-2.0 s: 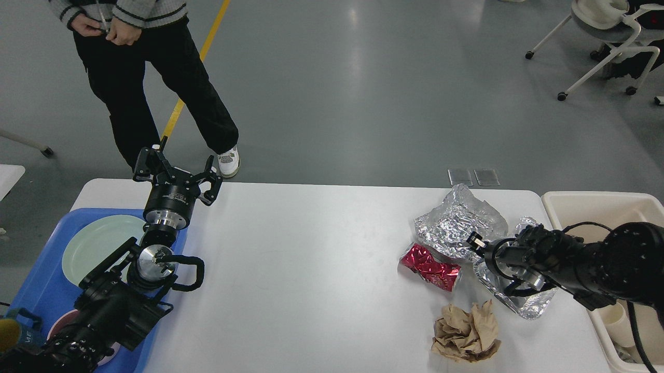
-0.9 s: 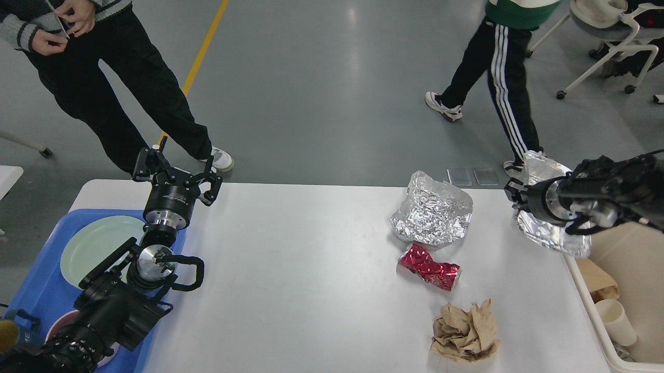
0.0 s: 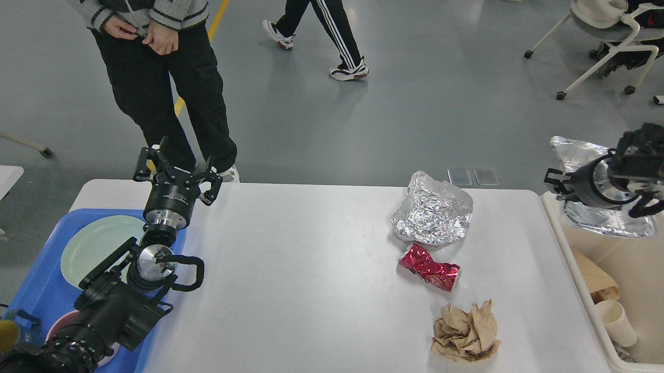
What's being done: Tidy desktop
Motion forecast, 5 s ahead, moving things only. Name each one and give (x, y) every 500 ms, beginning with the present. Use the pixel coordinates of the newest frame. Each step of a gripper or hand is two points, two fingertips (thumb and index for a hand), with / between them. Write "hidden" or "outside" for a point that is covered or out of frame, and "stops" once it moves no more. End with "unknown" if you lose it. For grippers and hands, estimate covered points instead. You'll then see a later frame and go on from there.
flattened aluminum foil tray: (600, 189) (656, 204) (614, 281) (609, 297) stops
crumpled aluminum foil sheet: (433, 212) (433, 212) (433, 212) (433, 212) (433, 212) (433, 212) (433, 212) (430, 211) (409, 201) (376, 175) (414, 163)
crushed red can: (431, 267) (431, 267) (431, 267) (431, 267) (431, 267) (430, 267) (429, 268) (428, 273) (431, 283) stops
hand on the left: (136, 29)/(135, 36) (132, 28)/(131, 37) (64, 24)/(65, 35) (63, 20)/(69, 32) (96, 7)/(102, 19) (130, 0)/(130, 7) (76, 8)/(82, 18) (43, 59)/(44, 68) (22, 93)/(25, 101) (42, 86)/(44, 95) (54, 83)/(57, 93)
hand on the right: (144, 41)/(155, 51) (133, 36)/(139, 45) (67, 35)/(75, 42) (74, 36)/(77, 43) (114, 37)/(117, 45) (149, 40)/(152, 50) (107, 57)/(110, 66) (70, 68)/(75, 76) (102, 70)/(106, 79) outside outside
robot's right gripper: (546, 193)/(546, 193) (616, 224)/(663, 244) (596, 225)/(641, 246) (466, 196)/(505, 217) (439, 231)/(480, 249) (420, 244)/(458, 259) (430, 231)/(451, 258) (430, 241)/(430, 241) (433, 239)/(433, 239) (429, 161)/(429, 161) (439, 188)/(439, 188)

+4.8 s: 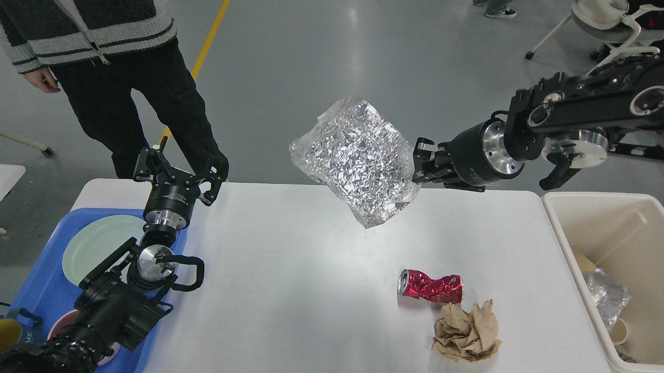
crumpled aluminum foil sheet: (357, 160) (498, 168) (615, 200) (644, 290) (636, 339) stops
crumpled brown paper: (466, 333) (466, 333) (466, 333) (466, 333) (466, 333) (466, 333) (466, 333) (466, 333) (466, 332) (469, 323) (476, 318)
robot's right gripper: (416, 177)/(416, 177) (533, 191)/(533, 191) outside outside (656, 222)/outside (515, 208)/(551, 240) (441, 223)/(484, 237) (475, 289)/(518, 309) (457, 328)/(500, 350) (448, 324)/(485, 349) (472, 331)/(472, 331)

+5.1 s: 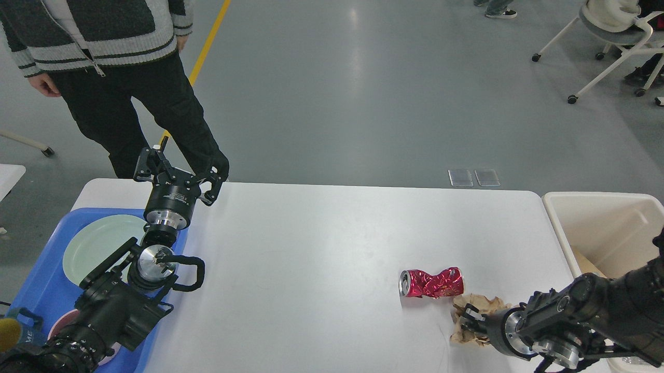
crumpled brown paper: (479, 319) (536, 279) (477, 192) (549, 165) (643, 200) (656, 222) (625, 318) (618, 321) stops
hand on the left: (56, 87)/(59, 96) outside outside outside outside outside (15, 70)/(19, 80) (14, 65)/(20, 76) (11, 72)/(15, 81) (21, 77)/(21, 86) (30, 76)/(30, 84)
hand on the right: (178, 46)/(179, 52) outside outside outside (98, 96)/(109, 110) (1, 83)/(4, 92) (17, 68)/(28, 79) (9, 60)/(20, 75) (5, 59)/(20, 82) outside (3, 41)/(1, 51)
robot's right gripper: (476, 336)/(476, 336) (528, 294)/(528, 294) (468, 209)/(468, 209) (529, 174)/(529, 174) outside (660, 215)/outside (618, 176)/(656, 204) (454, 195)/(491, 225) (445, 246)/(481, 275) (436, 257)/(460, 294) (437, 270)/(447, 287)

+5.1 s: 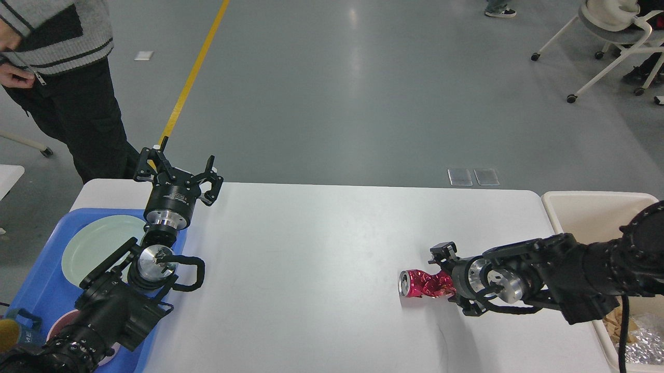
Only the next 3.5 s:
crushed red can: (431, 283) (431, 277) (437, 252) (504, 222) (626, 233) (649, 282) (632, 323) (632, 323)
hand on the left: (31, 76)/(31, 84) (33, 76)/(35, 85) (55, 92)/(55, 101) (101, 115)/(101, 124) (179, 123)/(177, 131) (219, 128)/(215, 137) outside outside
hand on the right: (3, 41)/(1, 51) (21, 77)/(32, 89) outside (213, 52)/(217, 60) (252, 48)/(255, 55) (289, 51)/(291, 58) (335, 52)/(340, 56) (318, 23)/(322, 30)
robot's right gripper: (436, 273)/(442, 284) (441, 279)/(441, 279) (451, 233)/(451, 233) (482, 211)/(482, 211) outside outside (619, 166)/(627, 205) (533, 107)/(500, 139)

